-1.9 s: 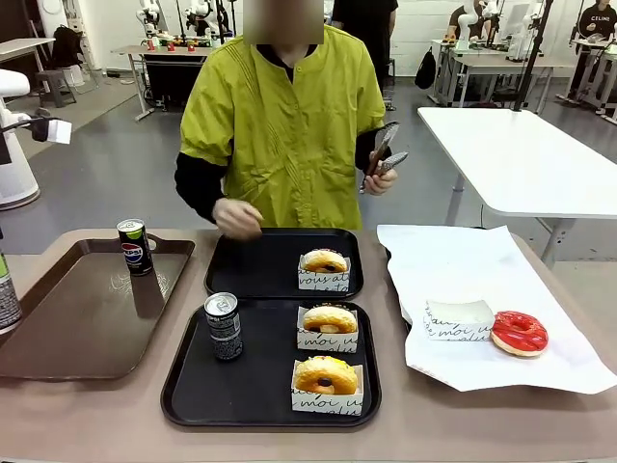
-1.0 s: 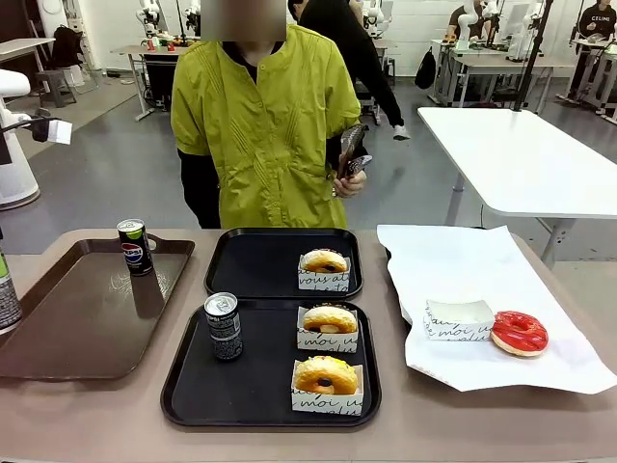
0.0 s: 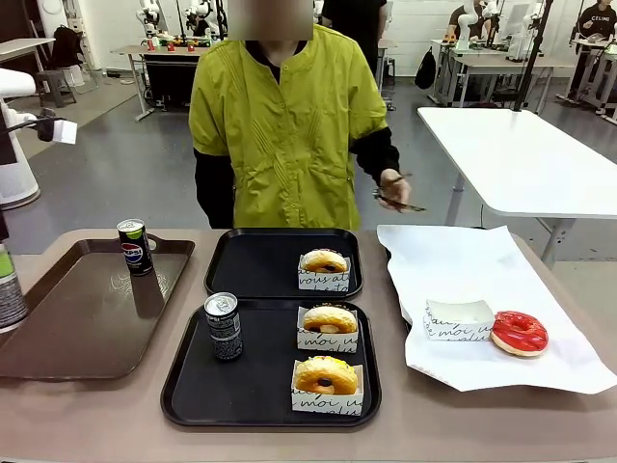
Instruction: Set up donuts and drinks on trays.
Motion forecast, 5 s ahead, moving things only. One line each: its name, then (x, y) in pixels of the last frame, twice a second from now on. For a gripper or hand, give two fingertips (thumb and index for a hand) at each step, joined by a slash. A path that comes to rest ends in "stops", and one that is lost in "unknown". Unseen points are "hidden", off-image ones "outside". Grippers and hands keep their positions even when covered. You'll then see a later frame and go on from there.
black Pepsi can: (4, 288) (61, 240) (88, 237) (127, 225) (166, 212) (185, 206) (121, 229) (57, 252) (44, 258) (43, 258) (48, 257)
red glazed donut: (519, 334) (519, 334) (520, 339) (517, 329) (515, 319) (508, 299) (483, 239) (458, 180) (443, 159) (362, 140) (293, 158)
white paper box with lettering: (459, 321) (459, 321) (459, 321) (456, 321) (454, 320) (452, 319) (452, 320) (452, 321) (444, 270) (335, 185) (289, 184)
metal tongs: (395, 195) (478, 242) (503, 275) (503, 272) (503, 269) (498, 258) (475, 215) (451, 171) (441, 157) (387, 143) (336, 150)
hand on the left: outside outside outside outside outside (281, 209)/(281, 220) (349, 253)/(354, 266) (418, 296)/(428, 311) (424, 258)/(435, 265) (315, 176)/(323, 186) (268, 170)/(273, 181)
hand on the right: (401, 185)/(399, 207) (469, 228)/(481, 233) (492, 266)/(507, 271) (490, 265)/(506, 268) (488, 263)/(505, 266) (483, 254)/(499, 255) (461, 211)/(475, 213) (440, 169)/(451, 171) (430, 152)/(439, 159) (388, 147)/(385, 159) (336, 153)/(343, 161)
robot's left gripper: outside (71, 241)/(58, 231) (102, 236)/(87, 227) (102, 236)/(87, 228) (170, 217)/(152, 210) (216, 202)/(198, 195) (220, 231)/(203, 222) (55, 256)/(45, 246) stops

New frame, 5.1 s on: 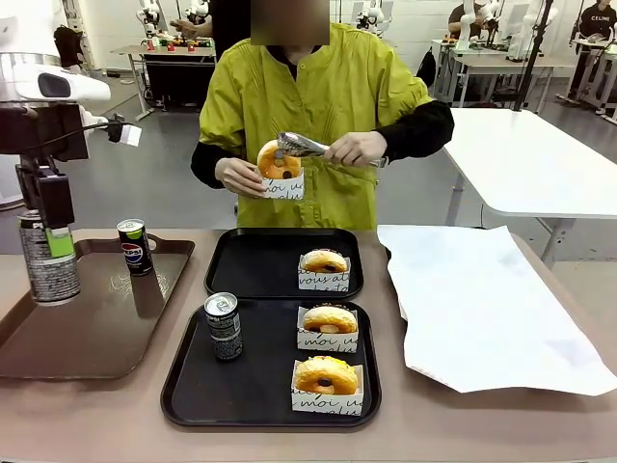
black Pepsi can: (49, 257) (69, 249) (90, 241) (110, 233) (142, 221) (175, 209) (204, 213) (226, 220) (238, 225) (248, 231) (250, 241)
red glazed donut: (280, 162) (294, 187) (308, 213) (322, 238) stops
white paper box with lettering: (280, 183) (294, 204) (309, 225) (324, 246) stops
metal tongs: (326, 151) (355, 148) (384, 145) (413, 142) (393, 143) (373, 144) (373, 145) (378, 149) (383, 154) stops
hand on the left: (258, 169)/(263, 180) (273, 189)/(279, 202) (289, 210)/(294, 224) (304, 231)/(309, 246) outside outside outside outside outside outside outside
hand on the right: (326, 154)/(335, 161) (351, 149)/(354, 160) (376, 143)/(374, 159) (401, 138)/(394, 157) (384, 143)/(376, 160) (367, 148)/(358, 162) (367, 153)/(358, 164) (372, 156)/(364, 167) (378, 159)/(375, 175) (379, 160)/(382, 179) (377, 155)/(382, 177)
robot's left gripper: (64, 255)/(55, 245) (137, 233)/(127, 220) (175, 228)/(166, 214) (120, 236)/(115, 222) (117, 243)/(112, 228) (174, 217)/(166, 204) (216, 212)/(206, 198) (233, 222)/(220, 209) (238, 224)/(225, 212) (261, 232)/(245, 224) (262, 244)/(245, 236)

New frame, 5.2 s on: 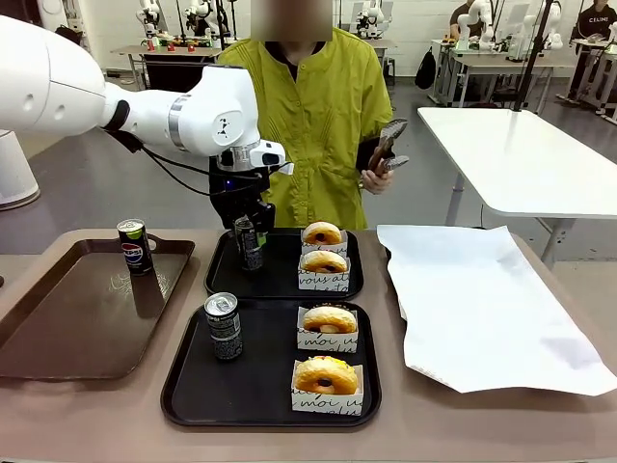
hand on the right: (377, 151)/(382, 176) (377, 150)/(382, 176) (377, 157)/(381, 178) (376, 163)/(380, 180) (374, 168)/(379, 182) stops
robot's left gripper: (263, 244)/(241, 234) (267, 233)/(239, 220) (252, 228)/(221, 213) (240, 231)/(204, 216) (246, 232)/(210, 217) (189, 226)/(153, 218) (100, 237)/(60, 232) (100, 197)/(78, 219) (32, 182)/(46, 222) (14, 195)/(31, 237) (14, 195)/(30, 236)

